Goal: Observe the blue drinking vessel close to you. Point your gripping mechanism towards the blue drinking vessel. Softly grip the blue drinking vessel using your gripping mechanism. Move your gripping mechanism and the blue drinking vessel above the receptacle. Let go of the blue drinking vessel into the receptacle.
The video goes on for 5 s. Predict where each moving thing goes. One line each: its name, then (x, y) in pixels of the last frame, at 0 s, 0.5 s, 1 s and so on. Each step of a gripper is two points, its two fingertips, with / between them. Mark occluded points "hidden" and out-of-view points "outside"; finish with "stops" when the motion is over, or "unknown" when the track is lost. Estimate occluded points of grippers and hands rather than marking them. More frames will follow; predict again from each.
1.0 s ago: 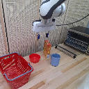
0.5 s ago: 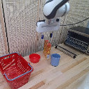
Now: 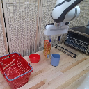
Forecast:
blue mug: (55, 60) (55, 60) (55, 60) (55, 60) (56, 60) (57, 59) (59, 55) (60, 48) (54, 41) (48, 34) (39, 37)
gripper: (58, 40)/(51, 41) (60, 45)/(53, 46) (64, 48)/(57, 49) (65, 55)/(58, 56) (65, 58)/(58, 59) (63, 58)/(61, 58) (64, 53)/(64, 53) (66, 44)/(66, 44) (64, 33)/(63, 33) (54, 31)/(53, 31) (43, 34)/(43, 34)

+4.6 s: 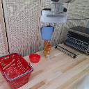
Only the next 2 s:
blue mug: (47, 33) (36, 38) (26, 44) (17, 51) (13, 66)
gripper: (52, 31)/(51, 31) (41, 34)/(41, 34) (31, 39)/(30, 39) (20, 48)/(20, 48) (16, 64)/(16, 64)

